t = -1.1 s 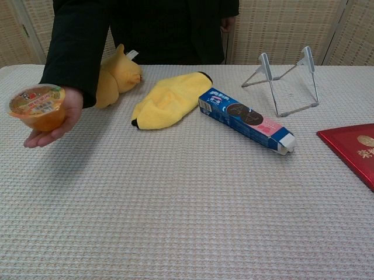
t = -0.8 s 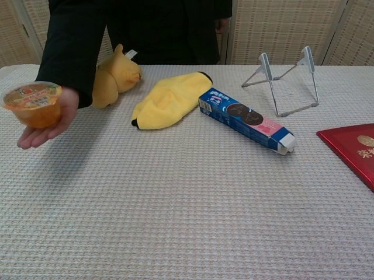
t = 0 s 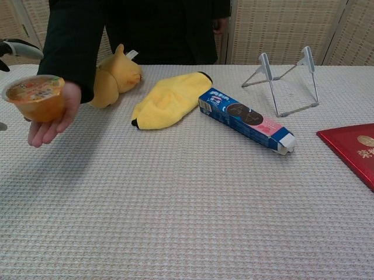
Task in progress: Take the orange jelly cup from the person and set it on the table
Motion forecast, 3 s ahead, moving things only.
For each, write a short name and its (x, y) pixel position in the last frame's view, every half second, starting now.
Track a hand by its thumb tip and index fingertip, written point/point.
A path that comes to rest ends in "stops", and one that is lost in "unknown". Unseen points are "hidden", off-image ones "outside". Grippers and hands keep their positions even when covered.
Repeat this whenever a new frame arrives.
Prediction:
orange jelly cup: (36, 98) (37, 94) (34, 84) (37, 94) (63, 145) (93, 164) (107, 150)
robot hand: (6, 127)/(43, 57) (32, 124)/(69, 65) (42, 109)/(65, 65) (46, 122)/(72, 75) (64, 171)/(101, 129) (70, 183)/(109, 141) (39, 174)/(80, 100)
human hand on the left: (26, 120)/(30, 144) (18, 120)/(32, 142) (17, 121)/(35, 141) (18, 122)/(37, 142) (20, 120)/(36, 141) (22, 119)/(36, 140) (24, 119)/(35, 140)

